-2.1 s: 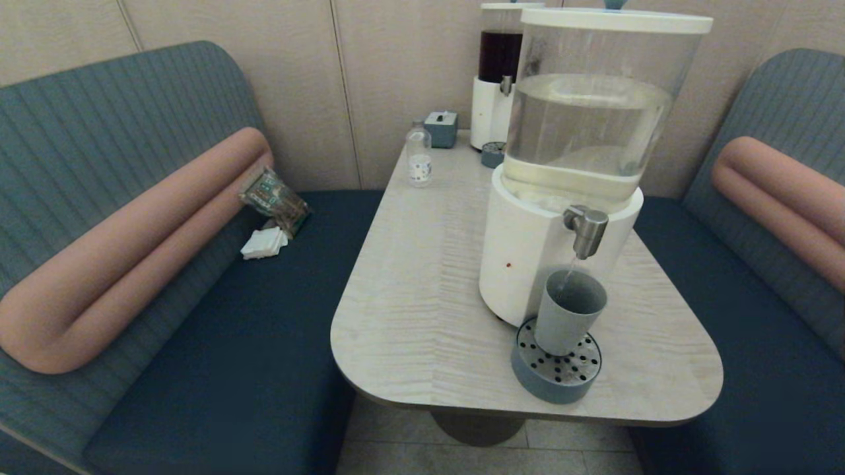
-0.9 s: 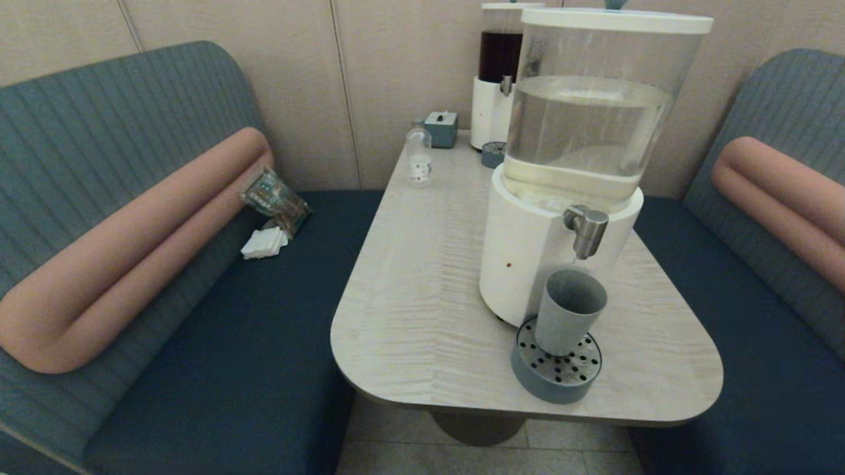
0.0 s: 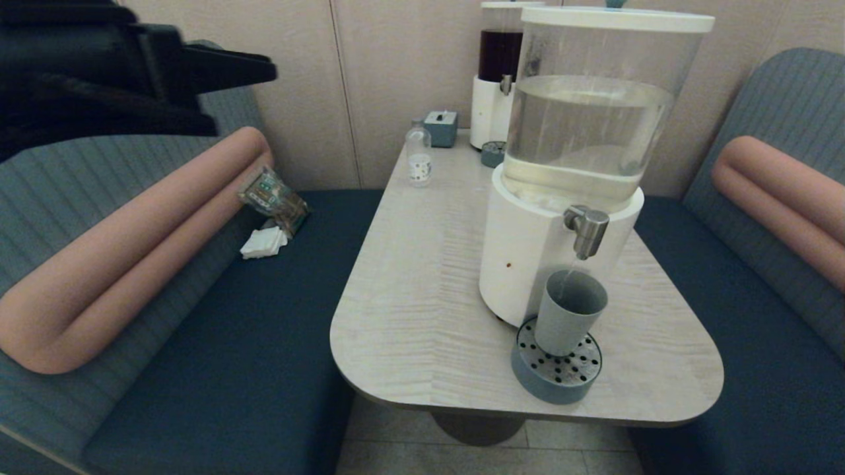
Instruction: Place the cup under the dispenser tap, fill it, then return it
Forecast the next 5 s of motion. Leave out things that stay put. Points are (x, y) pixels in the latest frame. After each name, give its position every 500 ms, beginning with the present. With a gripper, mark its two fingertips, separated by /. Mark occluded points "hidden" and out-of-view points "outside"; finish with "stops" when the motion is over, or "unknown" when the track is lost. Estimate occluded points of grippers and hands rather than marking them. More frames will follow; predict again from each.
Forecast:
robot's left gripper: (269, 63)/(271, 63) (420, 147)/(421, 147) (504, 233)/(505, 235) (580, 236)/(581, 238) (556, 230)/(557, 231) (558, 207)/(559, 208) (566, 208)/(567, 209) (569, 207)/(570, 208) (574, 204)/(575, 205) (584, 197)/(585, 198) (595, 197)/(596, 198)

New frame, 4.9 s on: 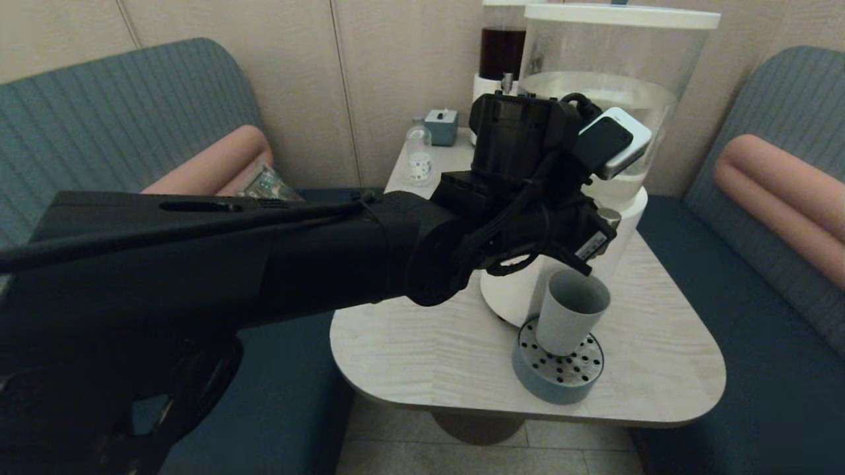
robot's left gripper: (594, 197)/(595, 199) (593, 198)/(594, 199) (558, 211)/(559, 212) (493, 210)/(494, 211) (411, 255)/(412, 257) (413, 254)/(428, 273) (401, 266)/(437, 314) (452, 274)/(490, 331) (493, 285)/(532, 342) (511, 297)/(548, 351) (519, 291)/(556, 343)

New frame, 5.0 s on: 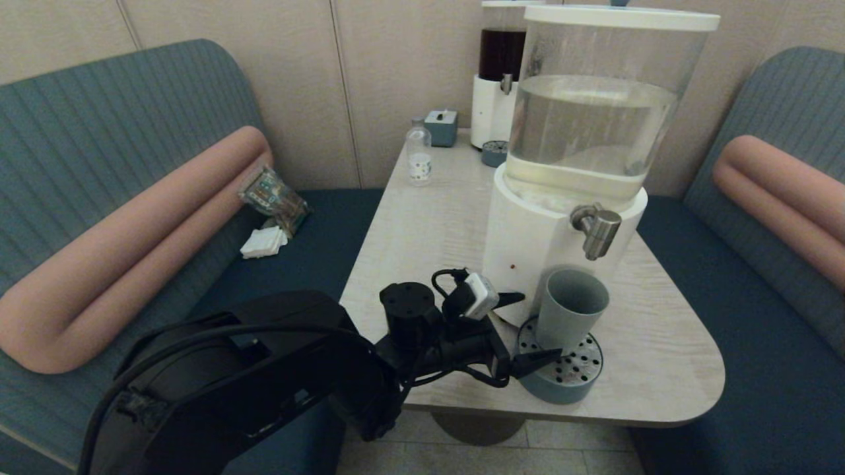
grey plastic cup: (569, 311) (569, 309) (569, 309) (569, 308) (568, 306) (551, 315) (461, 278) (374, 221) (380, 232) (395, 253) (400, 259)
robot's left gripper: (519, 291)/(556, 343) (535, 288)/(574, 342) (544, 289)/(583, 343) (550, 289)/(584, 334) (554, 294)/(579, 325) (540, 304)/(567, 336) (445, 266)/(473, 289) (366, 217)/(392, 230) (373, 228)/(397, 241) (388, 249)/(410, 261) (393, 255)/(415, 267)

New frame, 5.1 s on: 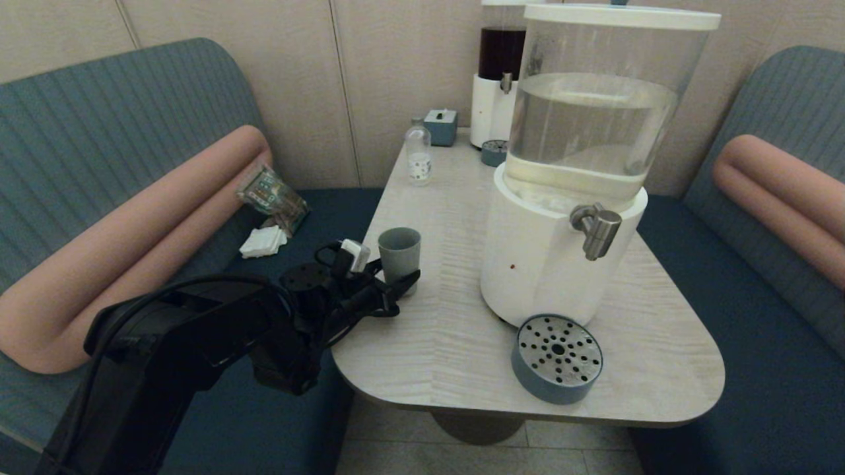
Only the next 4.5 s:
robot's left gripper: (392, 255)/(416, 268) (392, 254)/(425, 273) (380, 269)/(417, 291) (340, 284)/(385, 315) (221, 245)/(250, 258) outside outside outside outside outside

